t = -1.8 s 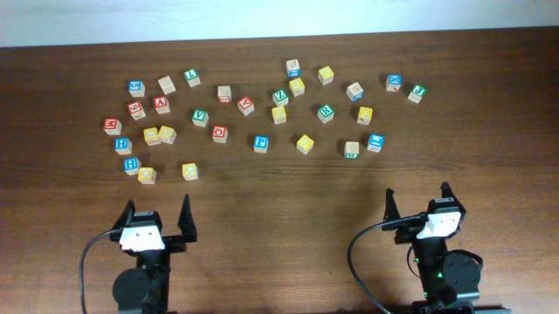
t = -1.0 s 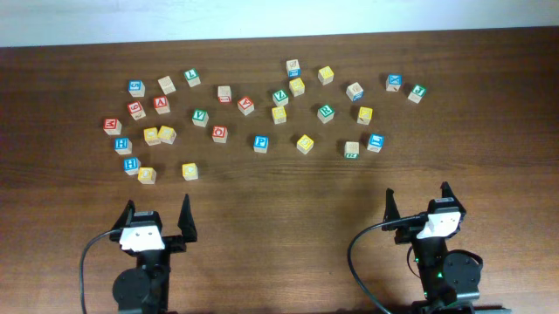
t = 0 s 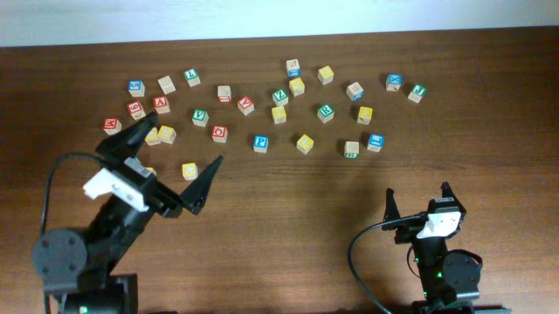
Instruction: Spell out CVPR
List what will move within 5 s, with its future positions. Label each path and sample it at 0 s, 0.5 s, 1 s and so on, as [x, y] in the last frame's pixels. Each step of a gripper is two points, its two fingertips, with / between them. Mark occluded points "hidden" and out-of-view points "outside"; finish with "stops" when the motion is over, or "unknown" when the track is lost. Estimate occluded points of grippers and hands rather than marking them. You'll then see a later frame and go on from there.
yellow C block: [190, 171] [190, 171] [190, 171] [190, 171] [218, 181] [243, 189] [247, 191] stops
robot's left gripper: [156, 114]/[212, 151] [153, 148]/[195, 140] [160, 177]/[198, 164] [182, 176]/[200, 172] [189, 175]/[196, 174] [253, 201]/[260, 201] [241, 191]/[251, 190] [241, 191]/[250, 191] [236, 191]/[254, 190] [215, 119]/[256, 117] [206, 137]/[245, 129]

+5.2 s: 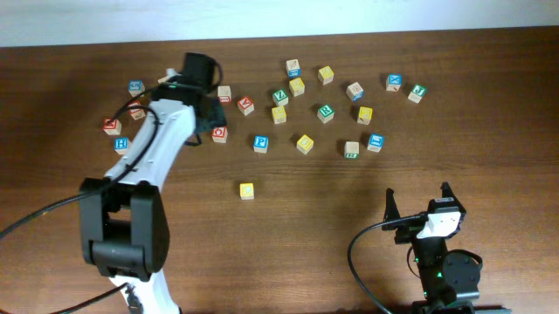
green V block: hidden hidden hidden hidden [273, 160] [273, 196] [266, 191] stops
robot's left gripper: [173, 129]/[213, 120] [185, 115]/[209, 114] [190, 120]/[214, 120] [198, 120]/[206, 119] [249, 144]/[256, 144] [269, 195]/[277, 195] [263, 196]/[270, 197] [261, 191]/[271, 191] [261, 191]/[269, 192] [259, 191]/[271, 191] [240, 117]/[262, 118]

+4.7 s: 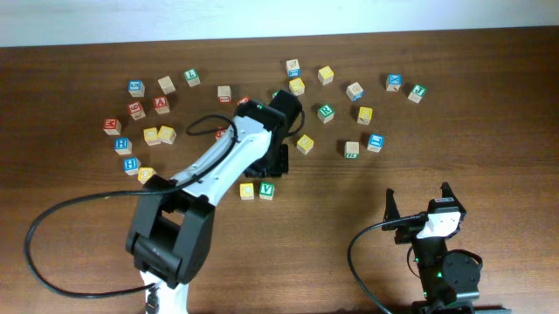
blue P block: hidden hidden [261, 144] [261, 144] hidden [258, 147] [258, 147] [258, 147] [278, 162] [282, 172] [283, 180]
robot's left gripper: [257, 175]/[270, 175] [232, 113]/[274, 117] [229, 124]/[267, 130] [245, 141]/[268, 140] [254, 144]/[264, 145] [246, 140]/[269, 142] [250, 146]/[265, 148] [252, 147]/[262, 149] [269, 156]/[277, 156] [286, 193]/[293, 194] [280, 189]/[289, 190]

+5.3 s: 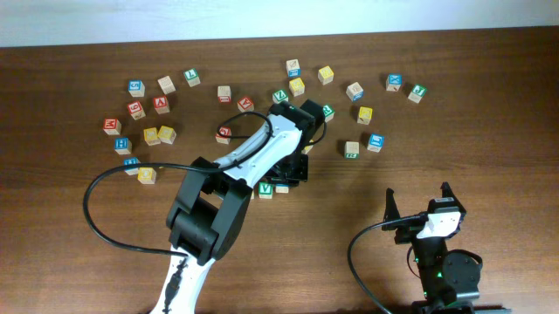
green R block: [326, 113] [326, 113] [326, 113] [326, 113] [326, 113] hidden hidden hidden [327, 172] hidden hidden
robot's left gripper: [278, 186]/[287, 187] [278, 189]/[286, 190] [278, 193]/[293, 194] [264, 148]/[283, 147] [227, 106]/[252, 100] [304, 86]/[339, 78] [313, 113]/[331, 108] [313, 117]/[323, 115] [291, 157]/[304, 155] [308, 163]/[335, 173] [315, 171]/[338, 182]

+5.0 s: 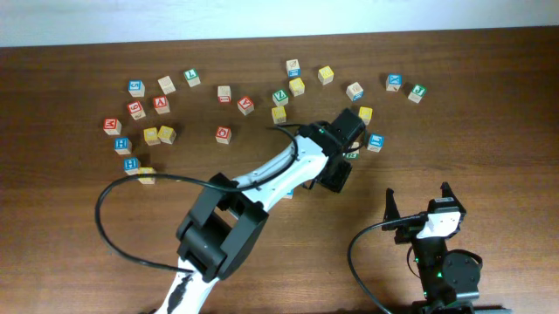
green R block: hidden hidden hidden [299, 214] [299, 225] [298, 236] stops
robot's left gripper: [315, 172]/[337, 183] [320, 178]/[330, 183] [309, 199]/[318, 203] [295, 227]/[305, 230] [290, 253]/[300, 256] [302, 210]/[314, 213] [124, 119]/[169, 97] [102, 124]/[145, 99] stops
robot's right gripper: [390, 190]/[436, 186] [390, 190]/[436, 186] [390, 190]/[436, 186] [390, 190]/[436, 186] [390, 190]/[436, 186] [390, 190]/[436, 186] [392, 189]/[439, 185] [359, 165]/[397, 152] [330, 178]/[367, 179] [345, 153]/[366, 155] [344, 154]/[351, 154]

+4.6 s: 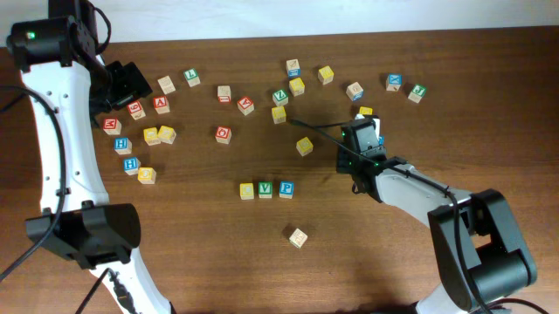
green R block: [298, 238] [298, 238] [298, 238] [298, 238] [298, 238] [298, 238] [298, 238] [298, 238] [301, 238] [311, 237] hidden
robot's right gripper: [345, 150]/[365, 152] [342, 158]/[348, 158] [337, 226]/[341, 226] [334, 229]/[349, 229] [334, 224]/[353, 227] [331, 222]/[339, 223] [303, 194]/[310, 194] [304, 194]/[322, 193] [284, 239]/[311, 240] [317, 218]/[321, 218] [398, 124]/[409, 127]

